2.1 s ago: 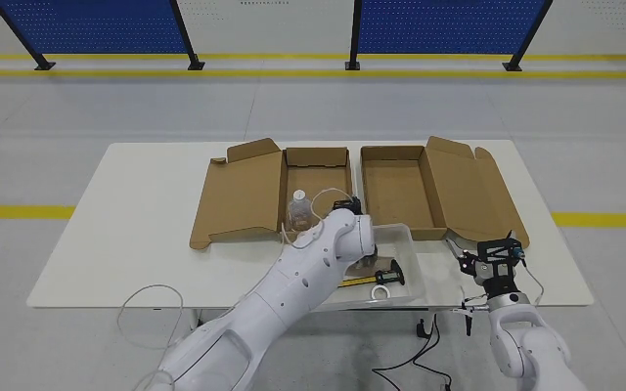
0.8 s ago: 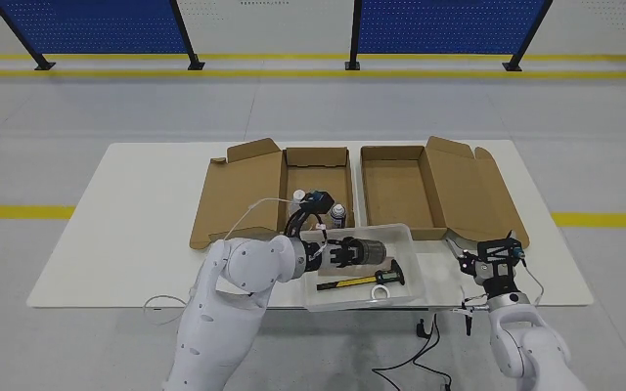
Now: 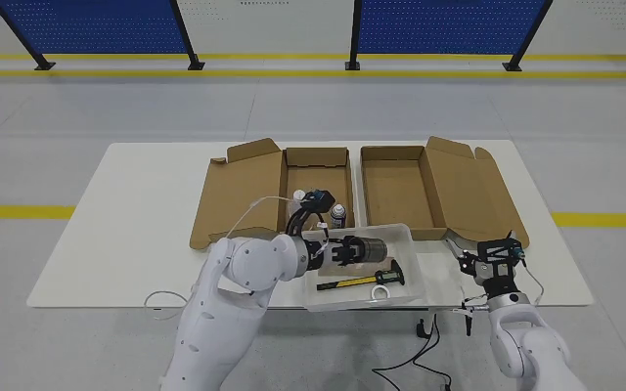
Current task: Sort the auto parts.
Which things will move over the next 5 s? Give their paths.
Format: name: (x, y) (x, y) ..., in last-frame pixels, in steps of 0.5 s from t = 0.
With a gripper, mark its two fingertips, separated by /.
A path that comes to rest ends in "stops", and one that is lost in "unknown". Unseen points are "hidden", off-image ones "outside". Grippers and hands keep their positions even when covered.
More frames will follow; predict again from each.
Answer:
black cylindrical part: (370, 250) (353, 223) (331, 212) (324, 207) (319, 208) (316, 211) (317, 215) (319, 219) (319, 220) (319, 220) hidden
robot's left gripper: (360, 247)/(362, 247) (345, 220)/(346, 220) (320, 213)/(322, 213) (318, 209)/(320, 208) (312, 210)/(313, 209) (308, 210)/(309, 210) (311, 214)/(312, 214) (311, 217)/(312, 217) (306, 217)/(319, 215) (299, 204)/(346, 197) (295, 189)/(354, 186)

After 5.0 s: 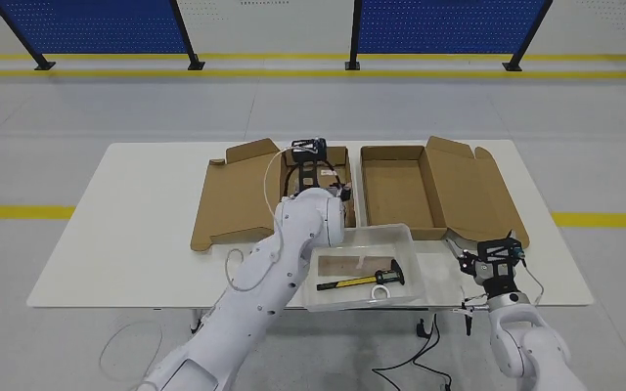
robot's left gripper: (295, 189)/(354, 186) (262, 187)/(333, 187) (229, 214)/(300, 210) stops
robot's right gripper: (447, 239)/(510, 231) (447, 239)/(510, 231) (447, 239)/(510, 231) (447, 239)/(510, 231) (435, 227)/(498, 205) (391, 229)/(438, 185) (380, 253)/(411, 206) (382, 257)/(402, 203) (391, 270)/(396, 212) (393, 272)/(395, 213) (390, 275)/(388, 215)

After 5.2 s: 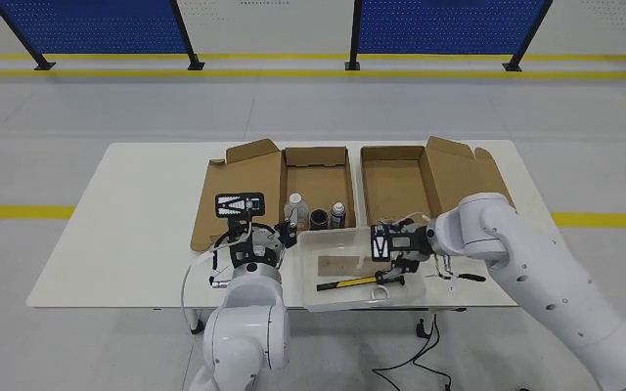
yellow and black caliper: (366, 280) (366, 280) (366, 280) (366, 280) (365, 278) (365, 276) (364, 274) (361, 266) (354, 247) (354, 230) (359, 221)
robot's right gripper: (387, 277)/(386, 218) (384, 280)/(380, 238) (385, 282)/(383, 250) (384, 283)/(382, 257) (382, 282)/(380, 259) (379, 284)/(377, 263) (378, 280)/(377, 267) (374, 273)/(374, 260) (365, 254)/(365, 241) (360, 244)/(362, 231) (361, 239)/(363, 226)

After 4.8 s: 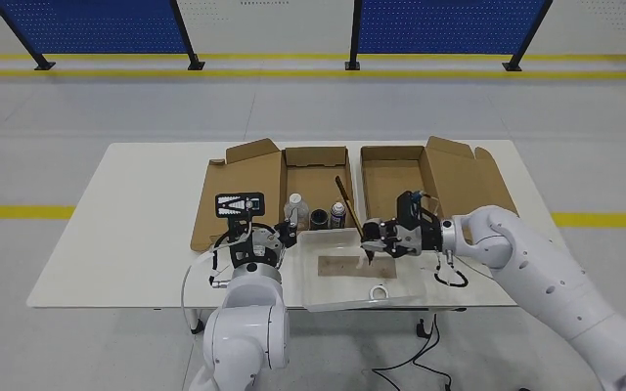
yellow and black caliper: (358, 223) (360, 217) (370, 193) (406, 166) (428, 171) (425, 184) (416, 194) (411, 200) stops
robot's right gripper: (361, 241)/(362, 228) (361, 236)/(363, 223) (368, 211)/(373, 201) (404, 175)/(413, 169) (425, 186)/(435, 184) (420, 198)/(429, 197) (414, 199)/(435, 195) (403, 183)/(425, 168) (383, 242)/(394, 205) (383, 267)/(389, 240) (386, 283)/(388, 260)

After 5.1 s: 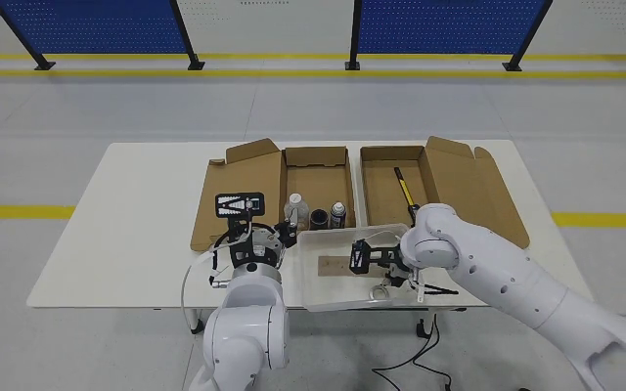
white tape roll: (379, 292) (379, 292) (379, 292) (377, 289) (375, 284) (373, 280) (366, 258) (364, 243) (370, 235) (379, 215) (388, 209)
robot's right gripper: (385, 285)/(387, 263) (381, 290)/(383, 271) (379, 292)/(380, 278) (377, 292)/(377, 281) (375, 287)/(375, 284) (371, 273)/(372, 270) (364, 250)/(365, 247) (361, 232)/(362, 228) (362, 229)/(362, 226) (365, 219)/(366, 216) (403, 178)/(406, 175)

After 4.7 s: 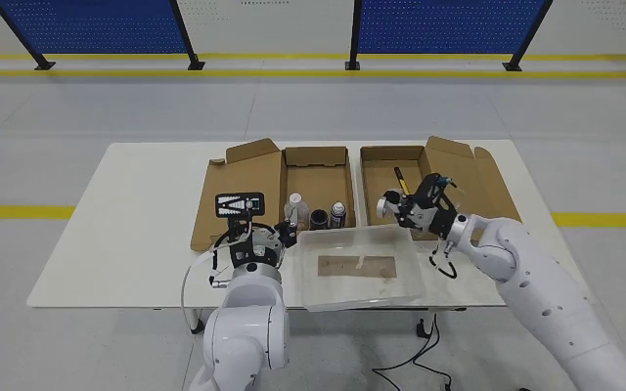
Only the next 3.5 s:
white tape roll: (382, 207) (392, 210) (401, 213) (407, 214) (398, 210) stops
robot's right gripper: (381, 197)/(383, 194) (416, 179)/(420, 176) (416, 204)/(419, 202) (408, 212)/(416, 207) (402, 203)/(423, 192) (422, 199)/(463, 186) (426, 210)/(474, 197) (410, 222)/(464, 211)

